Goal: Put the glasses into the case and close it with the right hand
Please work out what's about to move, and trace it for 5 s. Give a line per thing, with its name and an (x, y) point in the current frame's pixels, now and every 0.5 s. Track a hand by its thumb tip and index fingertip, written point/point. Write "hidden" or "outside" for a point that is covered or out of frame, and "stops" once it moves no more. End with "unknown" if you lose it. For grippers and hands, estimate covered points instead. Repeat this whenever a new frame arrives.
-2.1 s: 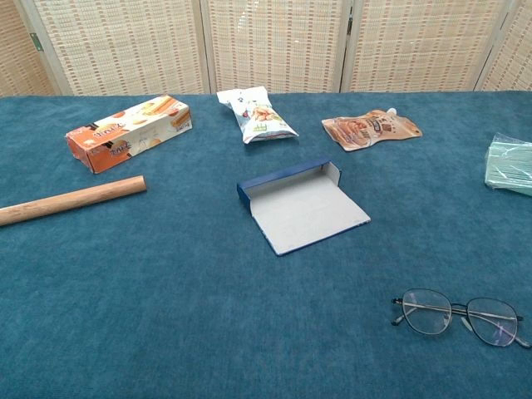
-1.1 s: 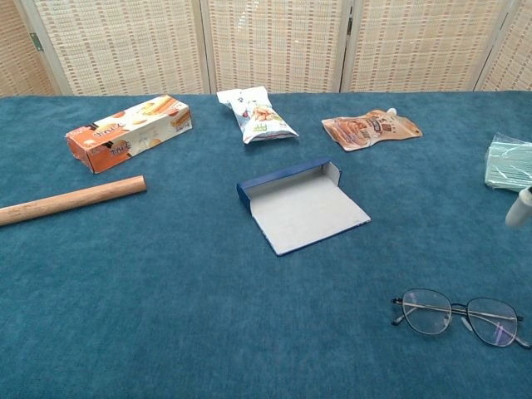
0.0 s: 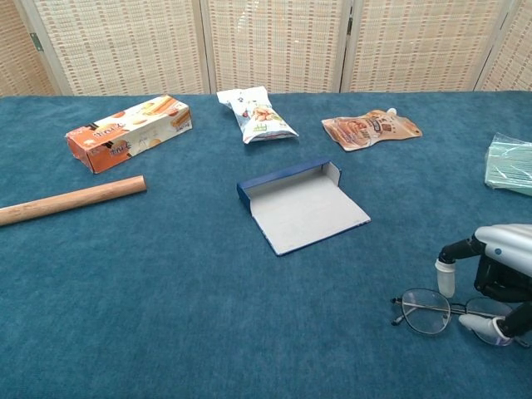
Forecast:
black wire-frame glasses: (459, 316) (456, 310) (422, 241) (351, 195) (313, 209) (312, 209) (305, 202) (293, 192) (290, 189) stops
right robot hand: (460, 318)/(447, 296) (454, 302)/(451, 295) (420, 231)/(418, 226) (348, 188)/(346, 183) (315, 202)/(308, 197) (313, 209)/(274, 145) (311, 199)/(263, 145) (299, 193)/(253, 137) (312, 203)/(271, 149) (347, 219)/(313, 180) (360, 226)/(327, 192)

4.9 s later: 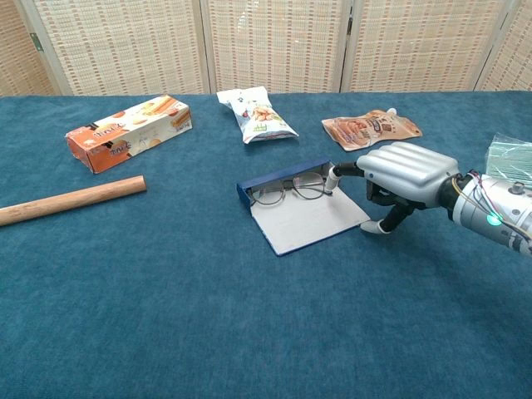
black wire-frame glasses: (290, 189) (289, 189) (282, 186) (274, 185) (276, 188) (293, 207) (318, 222) hidden hidden hidden hidden
blue glasses case: (301, 204) (301, 204) (293, 200) (280, 190) (279, 192) (294, 208) (314, 221) (307, 224) (307, 224) (306, 224) (306, 213)
right robot hand: (361, 225)/(327, 191) (357, 229)/(327, 194) (346, 225)/(318, 195) (321, 205)/(302, 189) (304, 201)/(295, 195) (325, 201)/(320, 197) (334, 202)/(328, 199) (306, 196)/(292, 187) (308, 201)/(260, 159) (335, 231)/(279, 179) (325, 220)/(293, 192)

